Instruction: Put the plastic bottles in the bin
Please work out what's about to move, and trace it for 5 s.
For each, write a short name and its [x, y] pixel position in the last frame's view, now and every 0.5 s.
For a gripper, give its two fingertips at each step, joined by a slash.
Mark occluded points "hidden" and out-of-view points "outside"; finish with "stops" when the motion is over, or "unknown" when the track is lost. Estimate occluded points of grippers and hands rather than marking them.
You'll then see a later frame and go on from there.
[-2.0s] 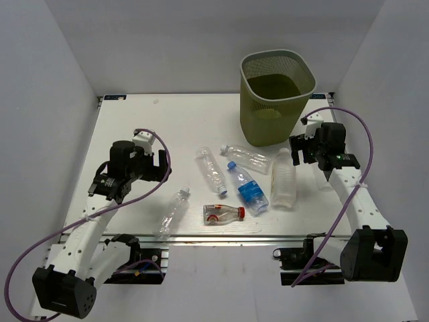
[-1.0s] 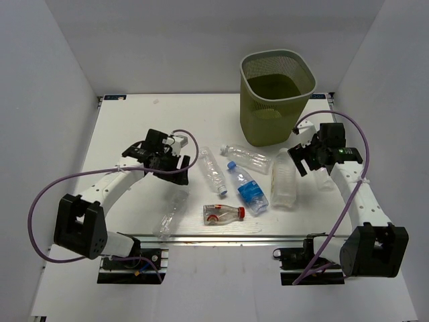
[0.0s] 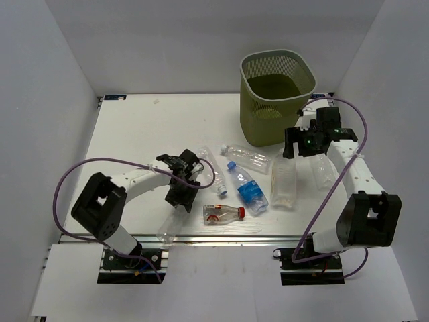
clear plastic bottle: [174, 219] [216, 115] [248, 85] [268, 92] [275, 109] [268, 112] [267, 112] [267, 112] hidden [267, 112] [267, 112]
clear plastic bottle: [322, 168] [320, 164] [322, 162] [325, 158] [326, 124] [303, 73] [276, 68] [267, 82] hidden [271, 103] [271, 103]
small red-capped bottle: [223, 214] [223, 214] [223, 214] [223, 214] [223, 214] [223, 214] [225, 214] [234, 204] [272, 103] [274, 76] [266, 95]
robot's left gripper: [178, 207]/[189, 211] [217, 98]/[230, 103] [259, 48]/[271, 51] [257, 53]/[278, 56] [201, 104]/[220, 125] [219, 195]/[228, 213] [223, 205]/[232, 224] [227, 203]/[234, 217] [259, 92]/[277, 106] [262, 62]/[285, 65] [237, 72]/[262, 77]
robot's right gripper: [284, 155]/[303, 152] [313, 159]/[335, 160] [312, 166]/[331, 164] [318, 163]/[326, 163] [341, 118]/[353, 116] [298, 74]/[306, 70] [273, 72]/[285, 63] [287, 100]/[288, 99] [280, 168]/[294, 157] [282, 176]/[298, 168] [276, 182]/[294, 179]

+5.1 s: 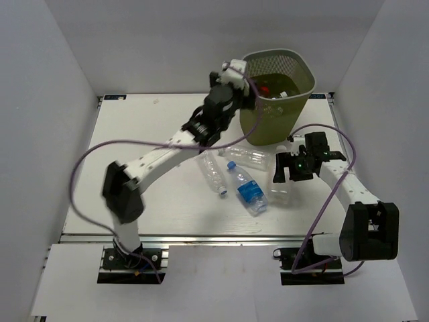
large white-capped bottle: [280, 175] [282, 166] [284, 165] [286, 167] [286, 166] [285, 165] [285, 164] [282, 163] stops
robot's left gripper: [227, 81]/[252, 87] [181, 148]/[204, 148] [187, 158]/[210, 158] [188, 160]/[210, 160] [185, 163]/[207, 163] [184, 165]/[206, 165] [179, 168]/[201, 168] [176, 171]/[198, 171] stops
robot's right gripper: [275, 181]/[293, 178] [275, 166]/[294, 167] [280, 166]/[293, 167] [279, 172]/[299, 173] [276, 168]/[295, 171] [279, 162]/[299, 165] [277, 164]/[297, 168] [274, 163]/[293, 167] stops

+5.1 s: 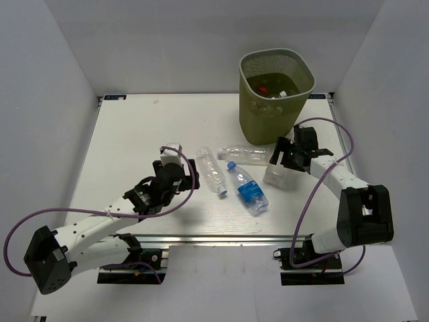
large white-capped bottle: [282, 162] [282, 174] [275, 173] [276, 174] [280, 170] [289, 116] [298, 62] [287, 65] [269, 97] [267, 102] [267, 102]
clear plastic bottle: [212, 171] [212, 171] [212, 171] [212, 171] [212, 171] [212, 171] [212, 171] [212, 171] [212, 170] [213, 167] [212, 162]
robot's left gripper: [175, 174]/[197, 174] [176, 174]/[198, 174] [179, 172]/[200, 172] [177, 173]/[198, 173] [175, 175]/[197, 175] [186, 179]/[207, 178] [199, 176]/[220, 172] [197, 183]/[217, 178] [207, 180]/[216, 177] [202, 174]/[222, 171] [212, 171]/[226, 169]
robot's right gripper: [272, 162]/[290, 167] [278, 171]/[295, 175] [278, 170]/[297, 176] [274, 172]/[292, 181] [272, 174]/[287, 184] [286, 146]/[306, 142] [286, 80]/[306, 75] [276, 63]/[295, 59] [282, 66]/[301, 57] [272, 125]/[286, 109] [269, 159]/[279, 145]

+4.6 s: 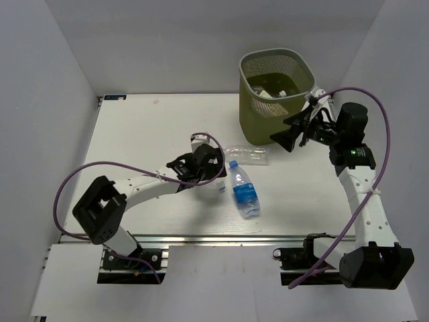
clear plastic bottle: [213, 166] [212, 161] [238, 88] [265, 41] [277, 77] [283, 92] hidden hidden hidden [284, 91] [284, 91]
blue-labelled bottle: [244, 190] [244, 190] [244, 190] [244, 190] [241, 187] [240, 161] [251, 93] [258, 61] [256, 78] stops
robot's left gripper: [203, 172]/[224, 169] [215, 169]/[224, 168] [230, 99]/[241, 99] [268, 65]/[279, 66] [252, 73]/[275, 73] [188, 129]/[211, 124] [189, 167]/[205, 152] [195, 176]/[211, 163] [182, 177]/[199, 166] [172, 183]/[188, 172] [169, 187]/[185, 175]
robot's right gripper: [270, 134]/[283, 120] [268, 166]/[277, 152] [255, 194]/[264, 183] [239, 194]/[254, 186] [238, 196]/[253, 187] [238, 192]/[242, 188] [255, 97]/[263, 92] [259, 63]/[281, 50] [237, 118]/[239, 94] [233, 150]/[236, 131] [239, 163]/[243, 145]

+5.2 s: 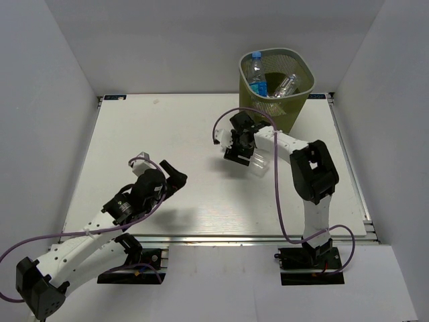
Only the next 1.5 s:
clear plastic bottle: [247, 158] [244, 183] [235, 106] [259, 56]
robot's right gripper: [241, 163]/[245, 148] [242, 189]/[240, 178] [226, 112]/[230, 92] [255, 60]/[269, 48]

